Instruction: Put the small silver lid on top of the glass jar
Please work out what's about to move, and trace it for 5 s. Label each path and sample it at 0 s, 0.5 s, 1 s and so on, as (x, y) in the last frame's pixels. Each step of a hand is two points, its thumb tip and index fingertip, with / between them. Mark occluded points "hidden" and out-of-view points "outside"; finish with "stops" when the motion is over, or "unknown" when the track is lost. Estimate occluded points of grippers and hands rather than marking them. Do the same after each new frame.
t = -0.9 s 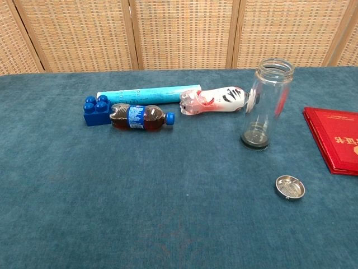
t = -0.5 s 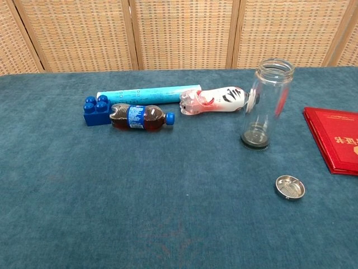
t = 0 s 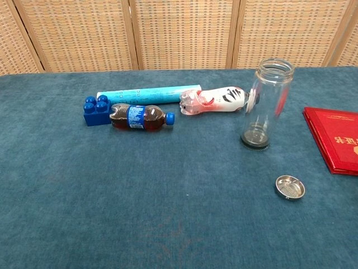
small silver strainer lid: (290, 188) (290, 188) (290, 188) (290, 188) (290, 188) (290, 188) (290, 188) (290, 188) (290, 188) (289, 188) (298, 174)
black and white robot hand: outside (355, 193)/(326, 148) (304, 188)/(287, 160) (300, 191)/(289, 170) (297, 191)/(290, 174) (293, 187)/(288, 177) (292, 188)/(289, 179) (290, 187)/(288, 180) (290, 184)/(290, 180) (290, 184)/(290, 180) (299, 170)/(300, 166)

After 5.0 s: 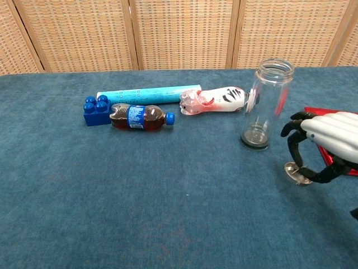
small silver strainer lid: (298, 174) (323, 143) (350, 80) (338, 31) (305, 39) (283, 49) (269, 54) (268, 57) (274, 59) (276, 63) (275, 71)
black and white robot hand: (299, 170)/(300, 166) (324, 138)/(326, 134) (354, 71)/(355, 66) (339, 19)/(342, 13) (306, 27)/(307, 22) (283, 38)/(284, 33) (269, 44)/(271, 39) (268, 48)/(269, 42) (273, 50)/(275, 45) (275, 53)/(277, 48) (280, 60)/(277, 47)

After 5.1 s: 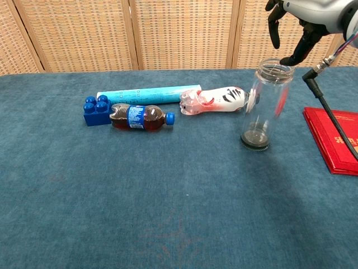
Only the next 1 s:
black and white robot hand: (281, 62)/(277, 47) (290, 47)/(272, 6) (342, 8)/(330, 0)

